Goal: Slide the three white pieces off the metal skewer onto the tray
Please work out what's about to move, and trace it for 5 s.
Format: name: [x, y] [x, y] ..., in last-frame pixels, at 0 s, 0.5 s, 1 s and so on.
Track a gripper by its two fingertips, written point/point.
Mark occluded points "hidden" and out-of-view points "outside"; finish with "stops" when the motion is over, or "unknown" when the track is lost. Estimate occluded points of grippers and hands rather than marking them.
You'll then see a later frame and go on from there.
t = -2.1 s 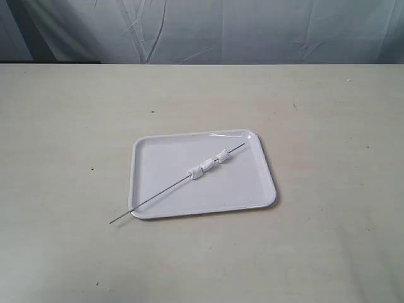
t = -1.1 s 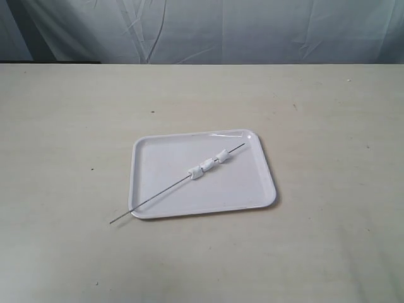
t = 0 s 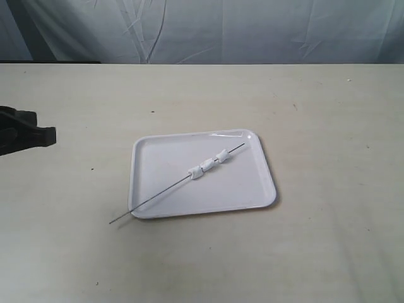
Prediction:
metal skewer: [177, 183] [177, 183] [177, 183] [177, 183] [177, 183] [177, 183] [178, 186] [180, 185] [181, 170] [170, 203] [166, 207]
white foam piece: [223, 156] [223, 156] [223, 156] [223, 156] [223, 156] [223, 156] [224, 158] [227, 153] [226, 117] [204, 134] [197, 138]
white foam piece: [208, 165] [208, 165] [208, 165] [208, 165] [208, 165] [208, 165] [209, 167] [213, 163] [214, 131] [196, 151] [189, 156]
white foam piece: [196, 172] [196, 172] [196, 172] [196, 172] [196, 172] [196, 172] [197, 175] [200, 173] [201, 146] [187, 170] [181, 174]
robot's left gripper: [33, 118]/[34, 118] [52, 175]/[72, 181] [95, 170]/[112, 177] [145, 168]/[158, 175] [150, 165]/[163, 173] [158, 185]/[169, 196] [159, 190]/[165, 196] [165, 207]/[165, 207] [171, 189]/[172, 189] [172, 226]/[172, 226] [160, 218]/[161, 217]
robot's right gripper: outside outside outside outside outside [363, 156]/[384, 160] [356, 147]/[376, 149] [359, 135]/[380, 138] [297, 120]/[310, 129] [258, 135]/[266, 145] [205, 149]/[214, 156]

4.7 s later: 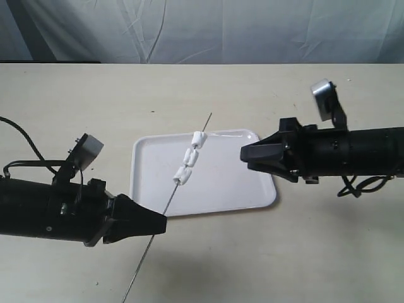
metal skewer: [166, 209] [165, 205] [166, 196] [166, 184] [165, 181] [167, 181] [169, 182] [165, 198] [165, 205] [165, 199] [166, 199]
white foam piece: [199, 140] [196, 138] [193, 131] [189, 120] [186, 118] [187, 118] [189, 117] [186, 127] stops
white foam piece: [191, 157] [189, 155] [187, 147] [183, 136] [181, 134] [182, 133] [184, 133] [181, 146] [182, 150] [181, 146] [182, 146]
white foam piece: [182, 175] [181, 173] [180, 165] [177, 153] [176, 150] [177, 150] [179, 150] [176, 163] stops
robot's left gripper: [168, 225]/[169, 224] [160, 218]/[161, 217] [167, 219]/[168, 219] [168, 195]/[169, 194] [169, 194]/[169, 194] [170, 195]/[171, 194] [173, 195]/[174, 195] [169, 212]/[170, 211] [171, 218]/[171, 217] [171, 213]/[171, 213] [171, 213]/[172, 213]
robot's right gripper: [236, 156]/[243, 165] [194, 136]/[202, 143] [188, 128]/[202, 140] [189, 121]/[205, 135] [174, 116]/[192, 130] [176, 113]/[190, 125] [177, 116]/[186, 123] [176, 116]/[186, 123] [169, 117]/[187, 131] [173, 128]/[183, 136] [173, 128]/[183, 136]

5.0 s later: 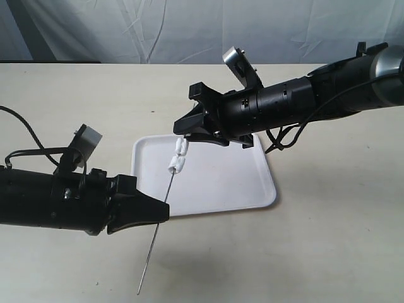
metal skewer: [166, 199] [166, 199] [166, 202] [163, 214] [160, 226] [157, 233] [158, 223] [159, 213] [160, 211] [157, 219] [151, 233]
white foam piece: [186, 129] [187, 129] [185, 130] [176, 134] [166, 138] [159, 142] stops
white foam piece: [182, 146] [182, 146] [182, 149] [177, 163] [173, 177] [170, 185] [169, 175] [168, 164] stops
white foam piece: [177, 165] [177, 165] [177, 168] [172, 182] [168, 196] [165, 205] [165, 193] [165, 182] [164, 181] [162, 191] [157, 206]
robot's left gripper: [171, 213]/[172, 213] [172, 214]/[173, 213] [172, 214]/[173, 213] [170, 237]/[171, 237] outside [161, 255]/[161, 254] [164, 230]/[164, 230] [166, 231]/[167, 230] [166, 231]/[167, 230] [167, 231]/[168, 230] [158, 257]/[159, 257]
robot's right gripper: [173, 128]/[183, 136] [173, 128]/[183, 136] [174, 129]/[182, 136] [174, 131]/[181, 136] [175, 131]/[188, 138] [170, 134]/[185, 144] [161, 153]/[177, 162] [156, 159]/[172, 168] [161, 165]/[170, 169] [163, 164]/[170, 167] [165, 162]/[172, 165]

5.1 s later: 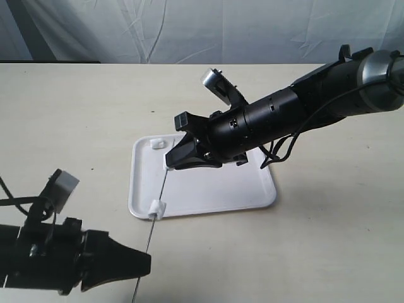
metal skewer: [150, 235] [146, 258] [142, 196] [150, 192] [152, 193] [151, 201] [139, 208] [146, 193] [162, 187] [178, 192] [184, 193]
white foam piece: [169, 162] [178, 158] [176, 182] [176, 182] [176, 182] [176, 183] [173, 188] [172, 189] [173, 189] [185, 189] [192, 189]
white foam piece: [157, 210] [149, 244] [145, 164] [154, 160] [155, 160] [159, 159] [174, 148] [188, 142] [194, 141] stops
robot's left gripper: [155, 266]/[156, 265] outside [152, 205]/[153, 205] [158, 207]/[159, 206] [160, 207]/[160, 206] [162, 232]/[163, 232] [149, 302]/[150, 301] [149, 199]/[150, 198] [166, 203]/[167, 202] [169, 201]/[173, 199] [154, 126]/[154, 126]
robot's right gripper: [167, 161]/[174, 164] [173, 153]/[180, 155] [153, 162]/[166, 169] [152, 158]/[165, 166] [154, 160]/[162, 165] [156, 163]/[161, 165] [173, 147]/[183, 151] [163, 124]/[184, 128] [160, 100]/[184, 100] [176, 102]/[201, 100] [243, 89]/[253, 83]

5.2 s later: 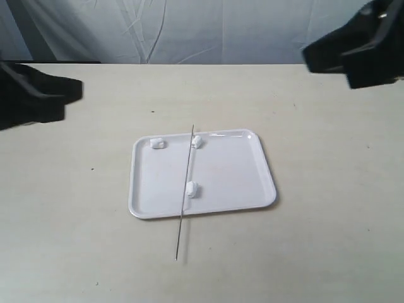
robot's left gripper: [88, 88]/[88, 89] outside outside outside outside outside outside outside outside stops
robot's right gripper: [307, 60]/[317, 55] outside outside outside outside outside outside outside outside outside outside

